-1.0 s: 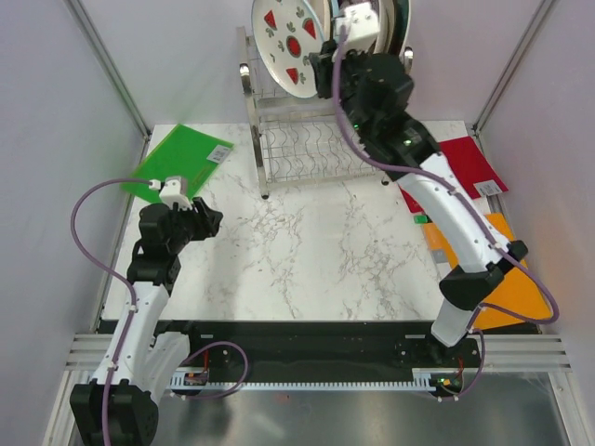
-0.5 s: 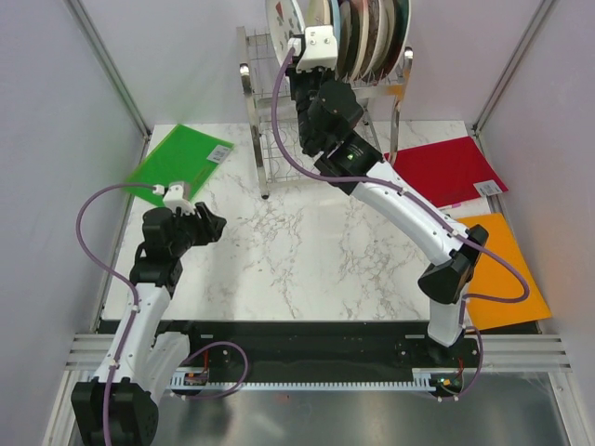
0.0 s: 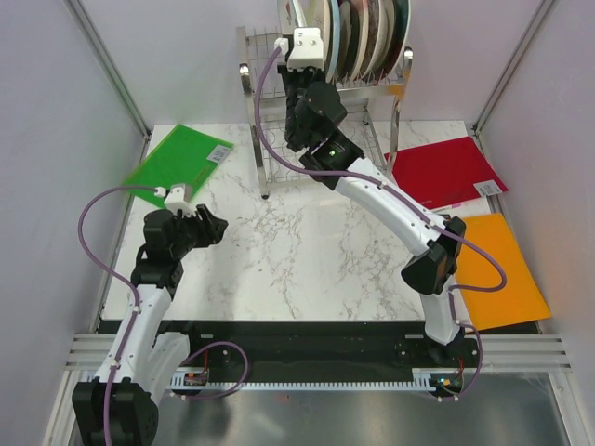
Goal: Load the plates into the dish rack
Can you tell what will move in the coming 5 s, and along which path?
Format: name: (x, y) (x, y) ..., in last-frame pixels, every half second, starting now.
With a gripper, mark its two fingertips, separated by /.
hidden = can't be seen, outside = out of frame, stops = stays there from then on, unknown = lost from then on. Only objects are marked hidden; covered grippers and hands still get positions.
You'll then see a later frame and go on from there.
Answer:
white watermelon-patterned plate: (294, 15) (304, 14) (311, 13) (303, 15) (297, 20) (300, 23) (298, 25) (295, 28) (300, 31) (305, 38) (305, 41)
robot's right gripper: (307, 51)/(313, 50) (305, 52)/(311, 52) (323, 40)/(328, 41) (316, 48)/(321, 48) (307, 56)/(312, 56) (307, 52)/(317, 52) (305, 51)/(316, 51) (306, 53)/(310, 53) (310, 51)/(314, 51) (310, 46)/(320, 46) (299, 56)/(320, 54)

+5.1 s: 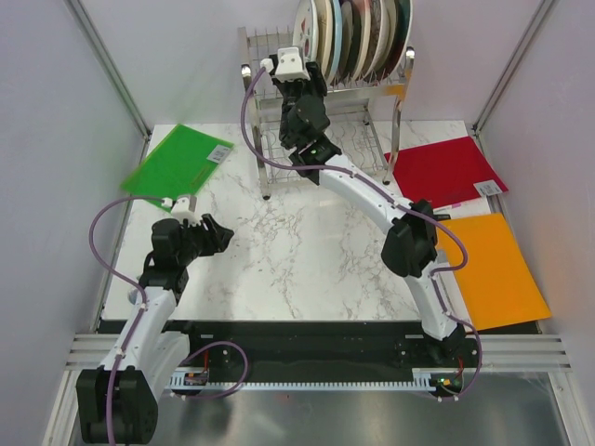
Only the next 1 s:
robot's left gripper: (217, 233)/(231, 231) (214, 230)/(234, 228) (205, 193)/(231, 192)
robot's right gripper: (300, 61)/(321, 59) (345, 82)/(382, 80) (438, 116)/(478, 124)

